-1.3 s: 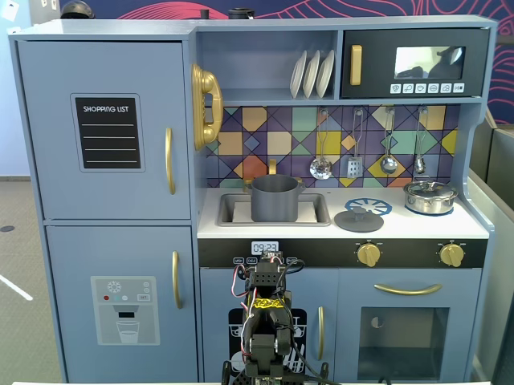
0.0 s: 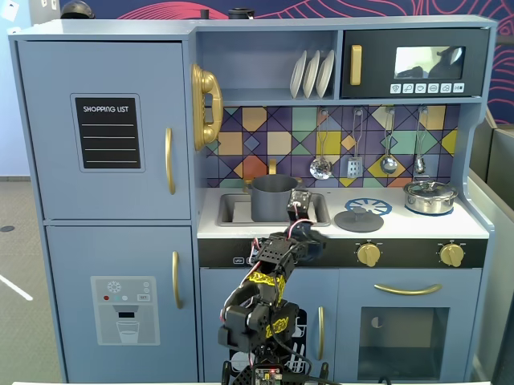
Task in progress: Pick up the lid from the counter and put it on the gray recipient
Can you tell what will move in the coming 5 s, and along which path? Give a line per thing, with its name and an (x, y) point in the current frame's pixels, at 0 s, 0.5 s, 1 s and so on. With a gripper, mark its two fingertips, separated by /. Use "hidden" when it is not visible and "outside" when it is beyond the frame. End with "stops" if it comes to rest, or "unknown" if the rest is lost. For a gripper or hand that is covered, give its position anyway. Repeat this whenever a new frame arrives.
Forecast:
gray pot lid: (359, 221) (359, 221) (359, 221) (359, 221) (359, 221) (361, 221) (356, 210) (347, 191) (323, 180) (290, 173) (283, 177)
black robot gripper: (304, 231)/(310, 232) (327, 222)/(343, 224) (338, 217)/(357, 220) (347, 214)/(367, 216) (353, 212)/(371, 214) (357, 212)/(368, 214) (352, 200)/(360, 202) (342, 181)/(350, 183) (319, 170)/(327, 171) (286, 164)/(294, 165) (279, 168)/(287, 169)

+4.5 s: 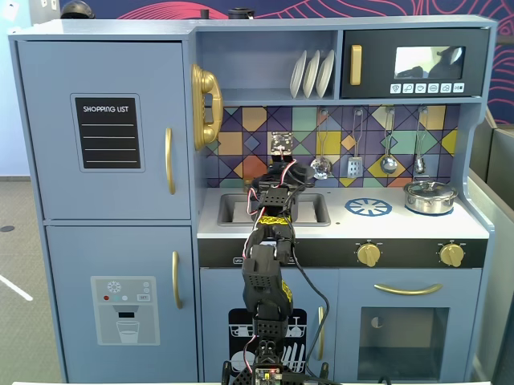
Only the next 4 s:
gray pot lid: (290, 173) (283, 177) (276, 181) stops
black robot gripper: (286, 164)/(294, 165) (279, 168)/(287, 169) (272, 171)/(281, 172) (267, 175)/(278, 175) (263, 178)/(277, 178) (260, 211)/(273, 211) (262, 264)/(270, 264) (267, 275)/(272, 275) (267, 274)/(272, 274)

